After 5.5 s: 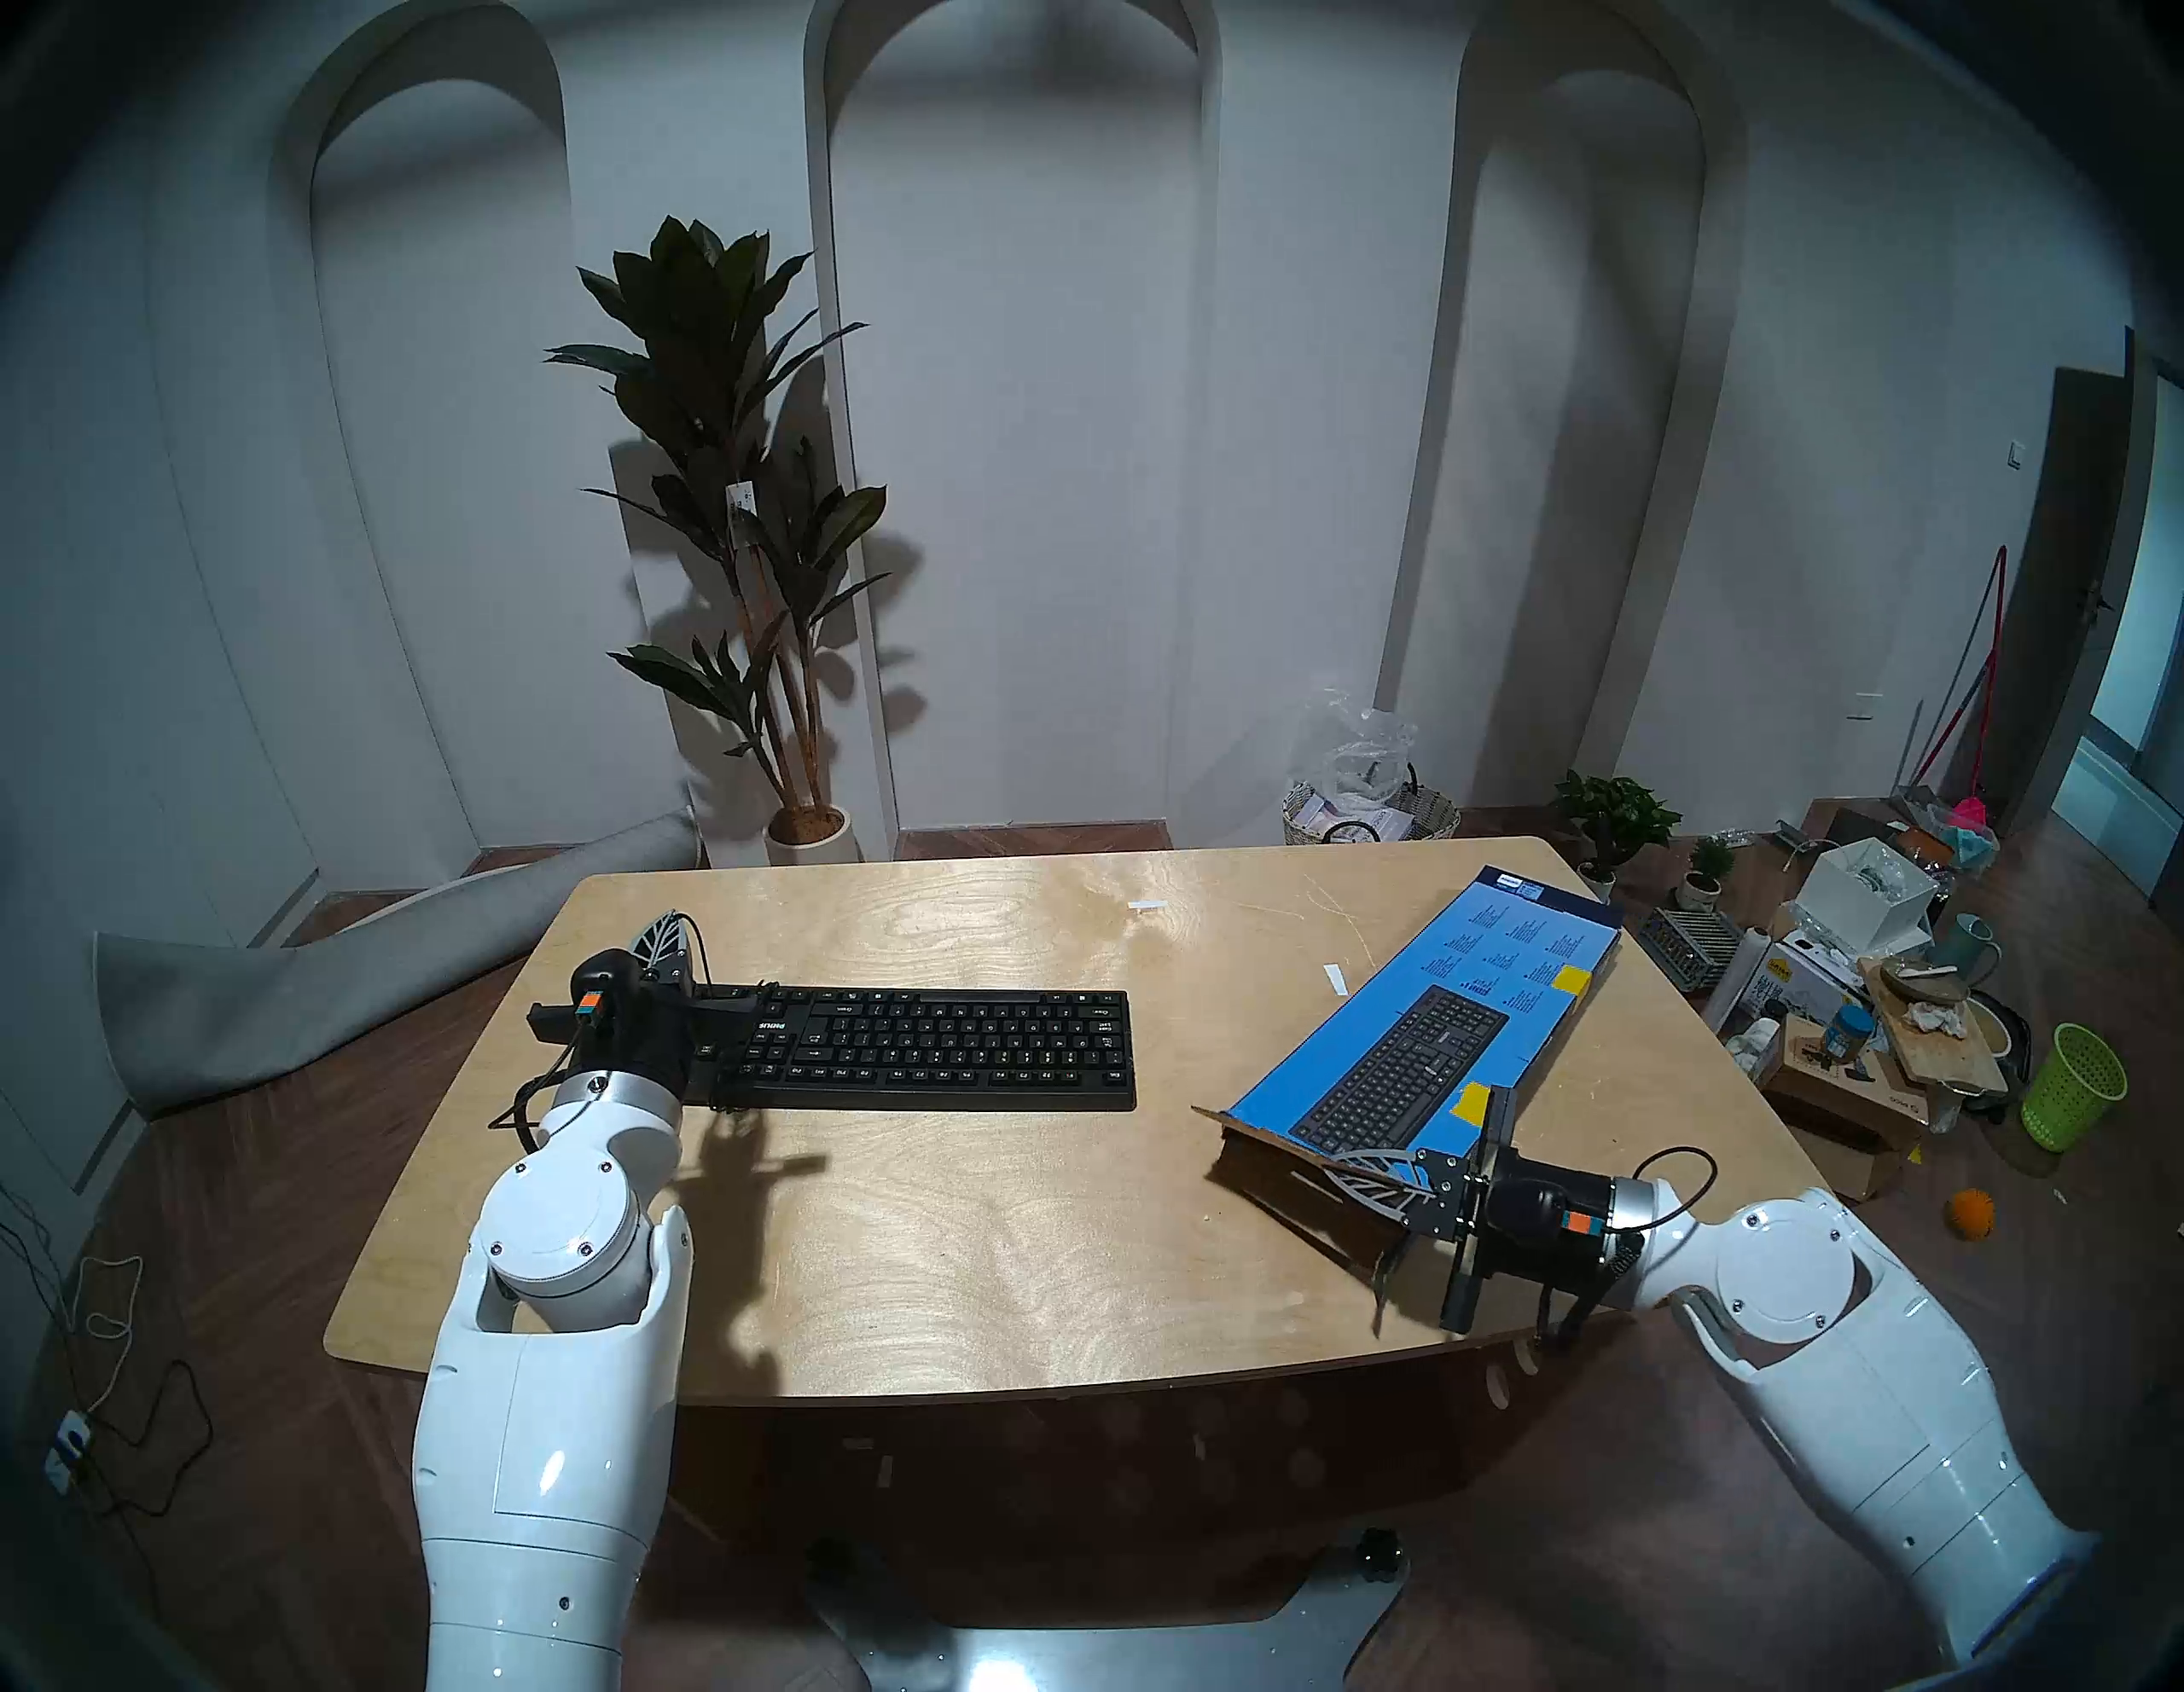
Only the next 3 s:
robot's left gripper: [673, 915]/[677, 915] [689, 914]/[693, 914] [705, 912]/[708, 912] [684, 908]/[687, 908] [682, 911]/[685, 911] [698, 974]/[800, 1000] [630, 1015]/[720, 1078]
robot's right gripper: [1324, 1164]/[1323, 1167] [1408, 1244]/[1408, 1248] [1399, 1215]/[1398, 1218] [1393, 1181]/[1392, 1187] [1471, 1037]/[1449, 1152] [1629, 739]/[1570, 847] [1672, 676]/[1605, 775]

